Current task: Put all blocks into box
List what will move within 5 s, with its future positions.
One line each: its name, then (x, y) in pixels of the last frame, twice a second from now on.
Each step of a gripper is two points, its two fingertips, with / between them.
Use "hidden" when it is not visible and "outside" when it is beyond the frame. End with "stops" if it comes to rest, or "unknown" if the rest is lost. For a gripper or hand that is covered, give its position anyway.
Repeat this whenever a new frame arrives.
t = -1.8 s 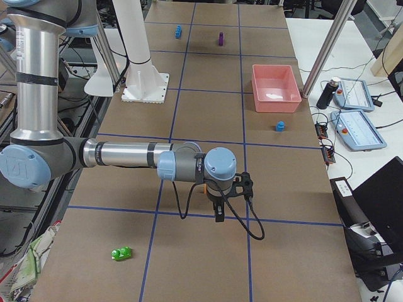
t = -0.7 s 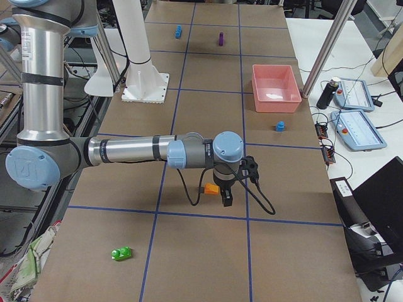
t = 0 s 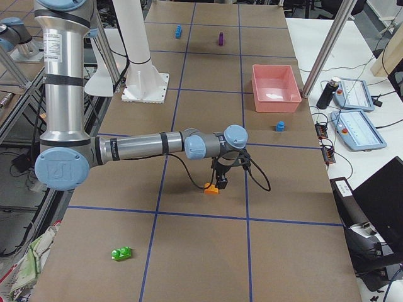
orange block: (212, 189) (212, 189) (212, 189) (219, 177) (229, 162) (239, 146) (255, 111) (260, 94) (265, 78) (267, 77) (270, 77)
robot's left gripper: outside/(231, 3) outside/(231, 3) outside/(231, 3) outside/(231, 4) (233, 7)/(228, 12) (232, 17)/(224, 21) (229, 23)/(219, 25) (226, 31)/(216, 32) (226, 36)/(215, 36) (227, 38)/(217, 39) (227, 39)/(217, 40)
robot's right gripper: (213, 169)/(217, 187) (211, 175)/(214, 192) (212, 179)/(215, 195) (211, 186)/(212, 192) (221, 175)/(223, 182) (240, 144)/(242, 151) (254, 111)/(256, 117) (262, 83)/(264, 88) (265, 76)/(267, 81) (267, 76)/(269, 80) (269, 75)/(271, 80)

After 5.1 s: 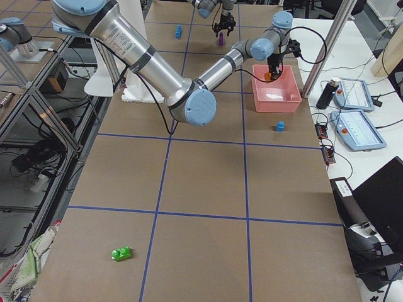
orange block: (270, 77) (270, 77) (269, 78) (265, 89) (262, 96) (262, 96) (262, 96) hidden hidden hidden hidden
purple block: (221, 39) (221, 39) (221, 39) (221, 39) (220, 37) (227, 36) (235, 34) (250, 38) (267, 45) (271, 47) (272, 49)
robot's left gripper: (227, 39)/(217, 40) (226, 39)/(216, 40) (225, 40)/(215, 41) (221, 42)/(218, 43) (220, 40)/(217, 41) (223, 39)/(220, 39) (234, 37)/(232, 38) (255, 45)/(254, 46) (267, 50)/(266, 51) (270, 51)/(270, 53) (270, 53)/(269, 55)
robot's right gripper: (270, 75)/(272, 80) (269, 75)/(271, 80) (268, 76)/(269, 81) (268, 74)/(270, 81) (271, 68)/(275, 80) (274, 72)/(277, 84) (275, 90)/(279, 102) (278, 109)/(283, 120) (282, 112)/(286, 124) (281, 114)/(285, 126) (279, 121)/(283, 131)

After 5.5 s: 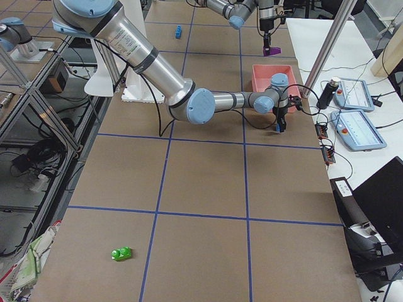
purple block: (272, 51) (274, 57) (275, 64) (271, 78) (269, 87) stops
small blue block: (280, 126) (284, 122) (291, 115) (298, 100) (297, 90) (289, 87) (282, 84) (271, 95) stops
robot's left gripper: (268, 55)/(268, 57) (271, 60)/(270, 62) (271, 69)/(271, 71) (270, 66)/(271, 72) (268, 56)/(268, 64) (255, 44)/(253, 52) (237, 33)/(233, 41) (220, 25)/(215, 31) (210, 18)/(202, 24) (201, 16)/(192, 19) (193, 18)/(184, 20)
robot's right gripper: (279, 124)/(282, 132) (284, 121)/(285, 125) (293, 110)/(295, 115) (301, 96)/(303, 101) (295, 81)/(296, 85) (287, 79)/(289, 83) (282, 82)/(284, 85) (281, 80)/(284, 87) (281, 72)/(285, 83) (272, 77)/(274, 88) (256, 100)/(260, 111)

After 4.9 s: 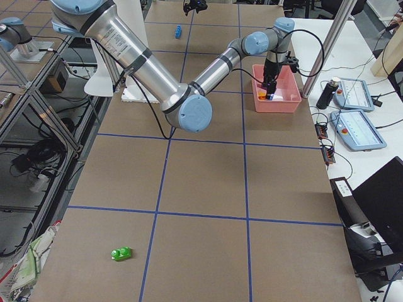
robot's left gripper: (195, 17)/(185, 19) (189, 22)/(179, 23) (184, 26)/(175, 27) (183, 30)/(173, 31) (184, 32)/(175, 34) (183, 32)/(174, 34) (182, 33)/(174, 35) (179, 34)/(176, 35) (179, 33)/(176, 34) (179, 33)/(175, 34) (183, 33)/(180, 34)
robot's right gripper: (259, 96)/(262, 107) (246, 120)/(250, 133) (239, 137)/(245, 151) (237, 142)/(243, 156) (235, 145)/(241, 160) (235, 145)/(242, 160) (236, 145)/(242, 160) (236, 145)/(242, 160) (236, 145)/(242, 160) (237, 146)/(243, 161) (223, 165)/(230, 180)

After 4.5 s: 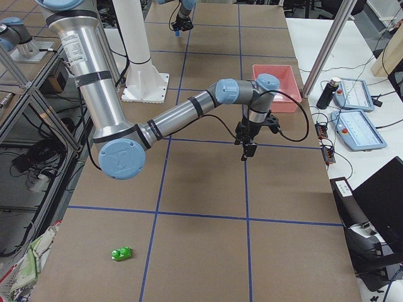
long blue block: (178, 30) (184, 28) (192, 27) (201, 26) (205, 27) (208, 28) (208, 28) (214, 30) (219, 32) (225, 35) (234, 40)
robot's left gripper: (179, 33)/(175, 34) (183, 33)/(180, 34) (193, 31)/(191, 32) (202, 29)/(199, 29) (207, 29)/(205, 30) (209, 30)/(207, 31) (210, 30)/(207, 31) (215, 31)/(212, 32) (222, 34)/(220, 35) (228, 37)/(226, 38) (236, 41)/(235, 42)
robot's right gripper: (237, 146)/(243, 161) (222, 165)/(229, 181) (189, 193)/(195, 212) (155, 212)/(159, 233) (137, 239)/(140, 262) (132, 239)/(134, 262) (128, 239)/(130, 262) (125, 241)/(125, 264) (124, 241)/(124, 264) (124, 243)/(123, 260) (124, 246)/(124, 255)

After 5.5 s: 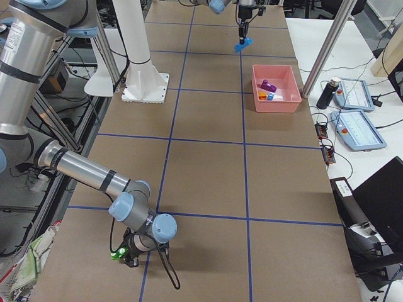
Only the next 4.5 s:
small blue block: (270, 96) (270, 96) (270, 96) (271, 96) hidden hidden hidden hidden (280, 99) (289, 99)
long blue block: (243, 45) (256, 50) (268, 56) (273, 78) hidden hidden (275, 92) stops
green block: (120, 253) (121, 261) (136, 263) (175, 252) (220, 207) (265, 149) (274, 108) (276, 89) (276, 87) (274, 98)
robot's left gripper: (243, 45)/(241, 46) (254, 50)/(253, 51) (273, 59)/(273, 60) (275, 65)/(277, 68) (273, 55)/(276, 59) (270, 36)/(271, 41) (261, 16)/(260, 24) (251, 4)/(249, 13) (246, 3)/(243, 11) (241, 4)/(239, 11)
robot's right gripper: (123, 247)/(123, 256) (123, 254)/(124, 264) (150, 255)/(152, 264) (189, 240)/(191, 249) (232, 207)/(236, 214) (269, 146)/(273, 151) (273, 99)/(276, 104) (276, 79)/(279, 83) (276, 75)/(279, 80) (279, 68)/(283, 79)

